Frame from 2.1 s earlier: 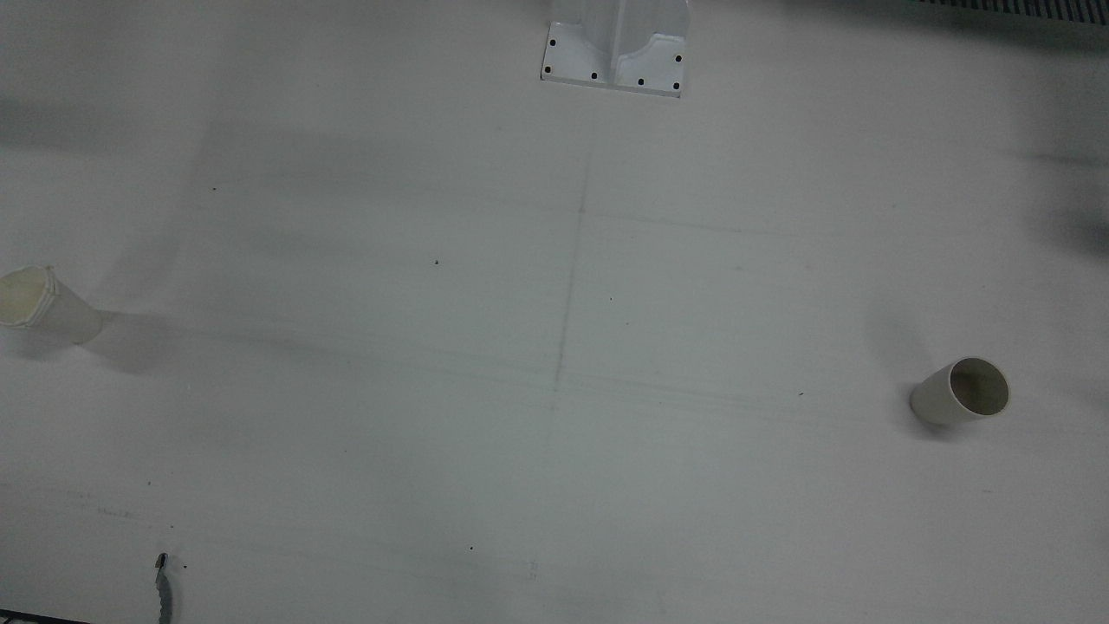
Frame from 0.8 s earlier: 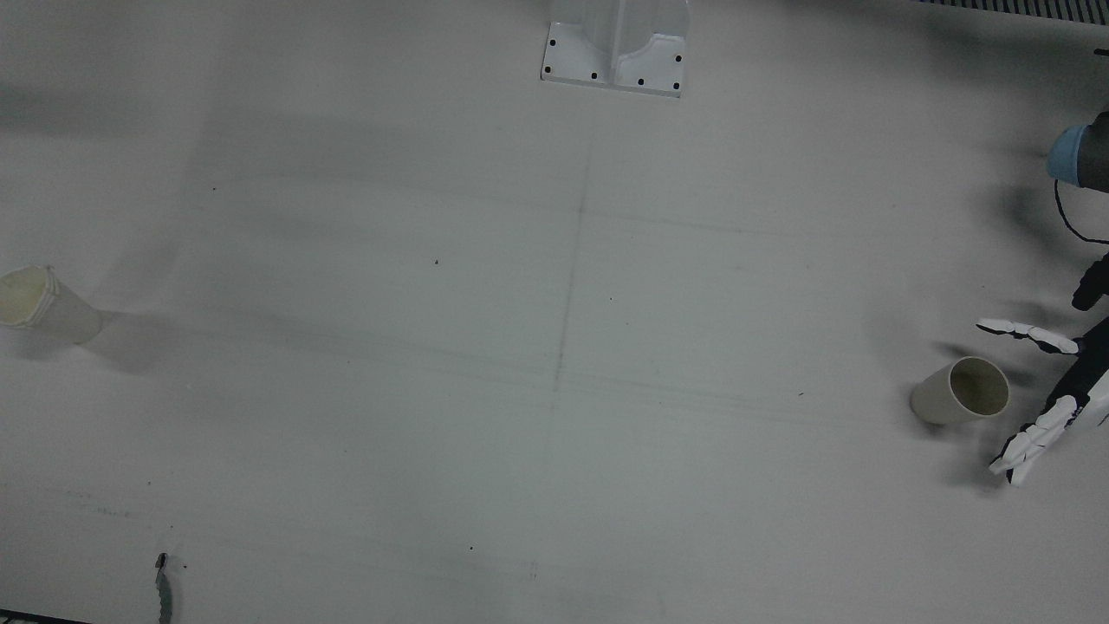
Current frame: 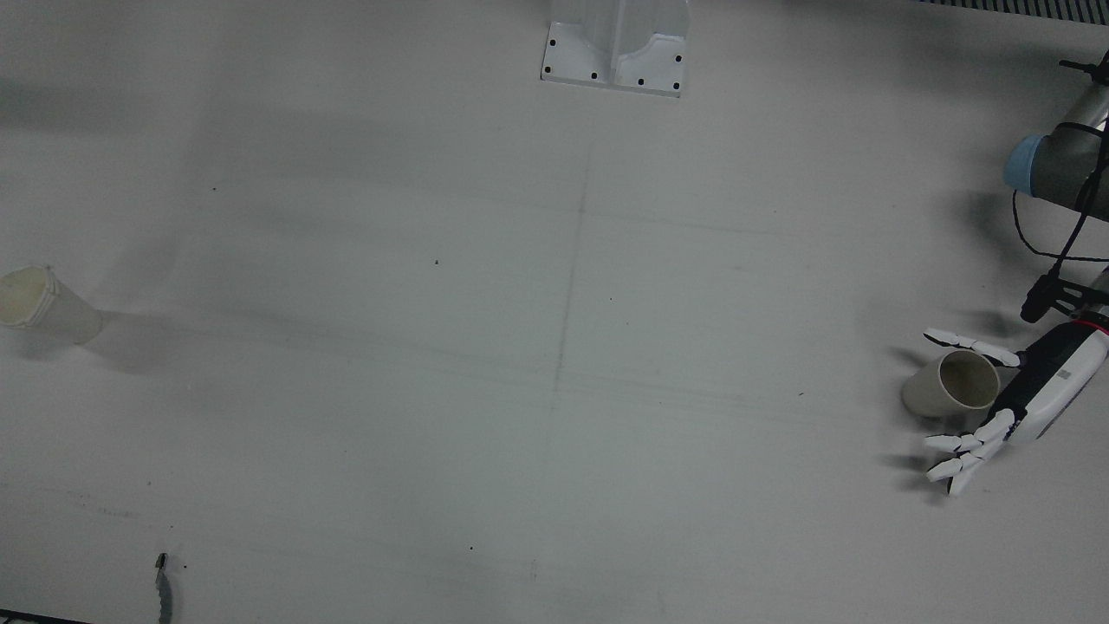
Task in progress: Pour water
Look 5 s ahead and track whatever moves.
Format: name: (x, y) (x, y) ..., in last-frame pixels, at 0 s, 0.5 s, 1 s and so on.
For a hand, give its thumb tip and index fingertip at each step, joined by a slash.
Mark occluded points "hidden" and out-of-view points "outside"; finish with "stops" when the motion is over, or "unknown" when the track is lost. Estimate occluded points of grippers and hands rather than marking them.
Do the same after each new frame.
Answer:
round paper cup: (951, 385) (936, 372) (967, 367) (1023, 367) (1055, 364) (1076, 358) (1088, 355) hidden hidden hidden hidden
left robot hand: outside outside outside outside outside outside (38, 245)/(1, 343) (55, 250)/(3, 343) (71, 255)/(5, 343) (68, 260)/(12, 344) (66, 266)/(20, 345)
right robot hand: (925, 335)/(927, 442) (906, 316)/(908, 403) (925, 326)/(937, 391) (964, 349)/(991, 391) (992, 353)/(1028, 387) (1015, 347)/(1058, 380) (1028, 343)/(1074, 376) outside outside outside outside

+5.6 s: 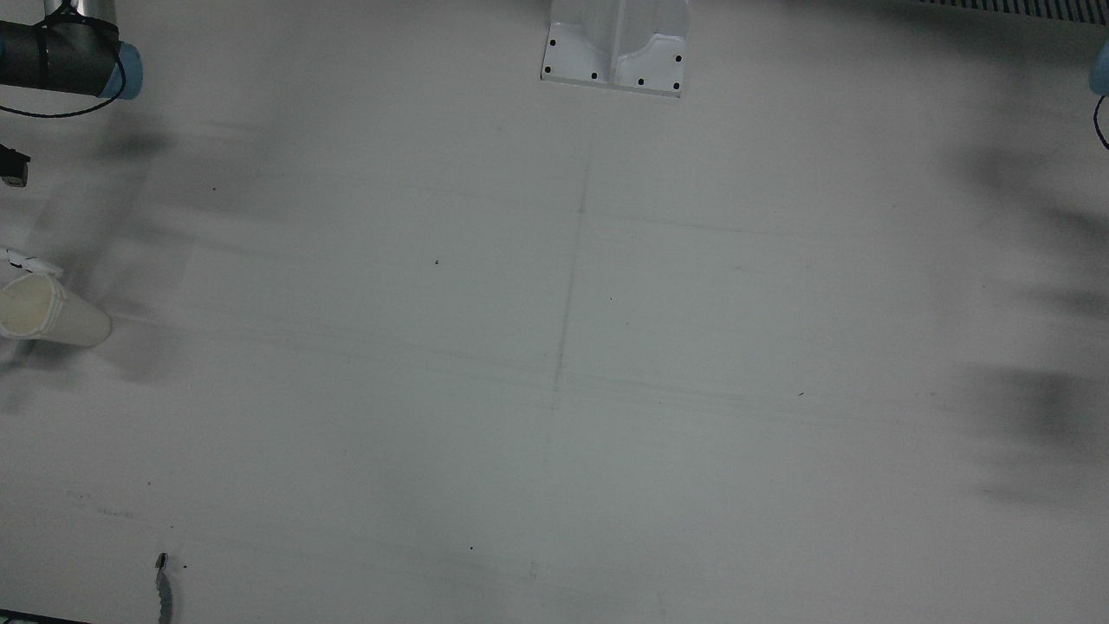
round paper cup: hidden hidden hidden hidden hidden (797, 298) (608, 231) (589, 219) (586, 215) (674, 240) (827, 286)
white cup with spout: (52, 310) (69, 316) (87, 320) (114, 315) hidden hidden (114, 75) (399, 133) (464, 150) hidden hidden
left robot hand: (62, 272)/(28, 347) (102, 293)/(54, 349) (135, 306)/(81, 350) (143, 295)/(111, 347) outside outside (121, 17)/(80, 43) (394, 85)/(414, 146) (450, 105)/(482, 175) outside outside
right robot hand: outside outside outside outside outside (757, 281)/(752, 315) (631, 203)/(570, 244) (613, 192)/(551, 234) (612, 190)/(547, 229) (671, 219)/(630, 256) (771, 270)/(775, 305)

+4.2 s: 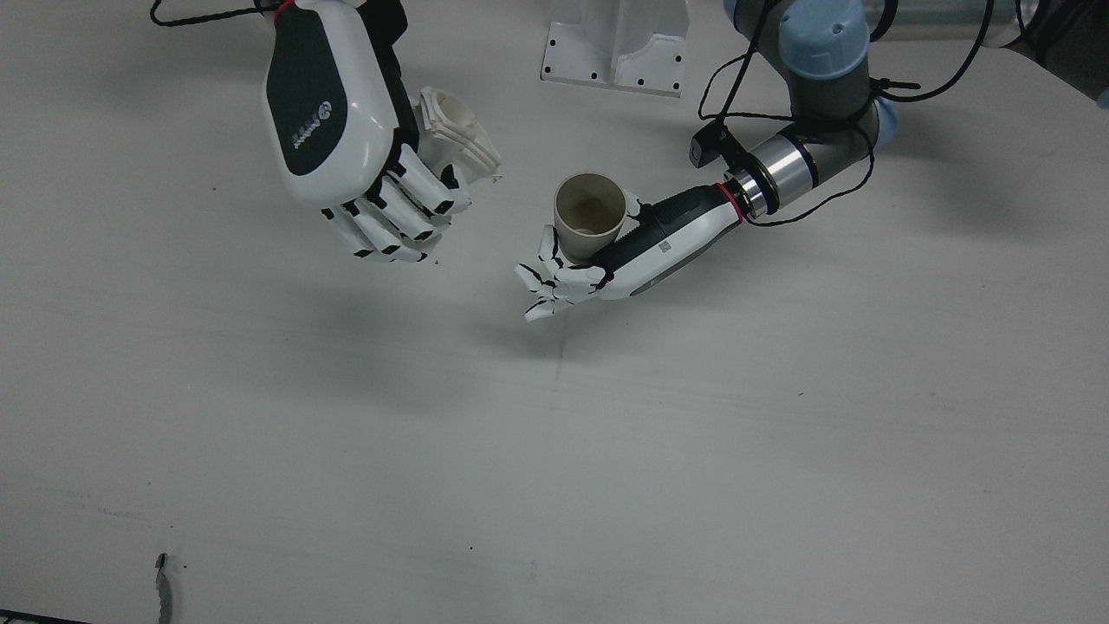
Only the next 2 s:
round paper cup: (589, 215) (742, 261) (910, 309) (1080, 355) (1098, 364)
right robot hand: (615, 191)/(549, 229) (715, 242)/(694, 278) (853, 293)/(865, 328) (1021, 341)/(1050, 373) (1053, 351)/(1076, 379)

